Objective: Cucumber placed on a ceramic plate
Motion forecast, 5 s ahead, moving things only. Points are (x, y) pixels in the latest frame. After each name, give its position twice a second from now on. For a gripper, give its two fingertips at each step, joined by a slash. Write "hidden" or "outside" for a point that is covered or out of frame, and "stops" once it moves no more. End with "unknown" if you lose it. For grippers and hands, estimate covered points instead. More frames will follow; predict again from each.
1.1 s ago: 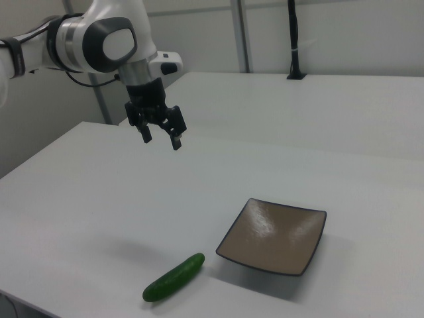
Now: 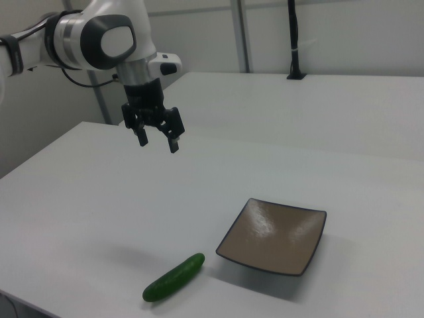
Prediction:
green cucumber: (174, 278) (174, 278) (174, 278) (174, 278) (174, 278) (178, 267) (185, 240) (193, 214) (227, 220) (259, 236) (272, 239)
gripper: (174, 152)/(146, 146) (168, 152)/(140, 145) (158, 201)/(131, 189) (169, 245)/(145, 228) (181, 273)/(158, 255) (188, 290)/(165, 273) (181, 286)/(171, 278) (192, 239)/(181, 233) (233, 212)/(223, 204) (270, 225)/(246, 206) (278, 200)/(253, 182)

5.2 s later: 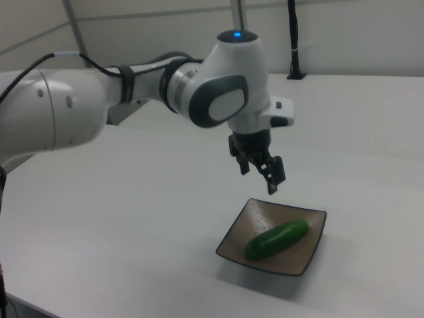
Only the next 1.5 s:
gripper: (273, 193)/(248, 175) (217, 164)/(194, 151) (165, 154)/(140, 148) (168, 152)/(141, 147)

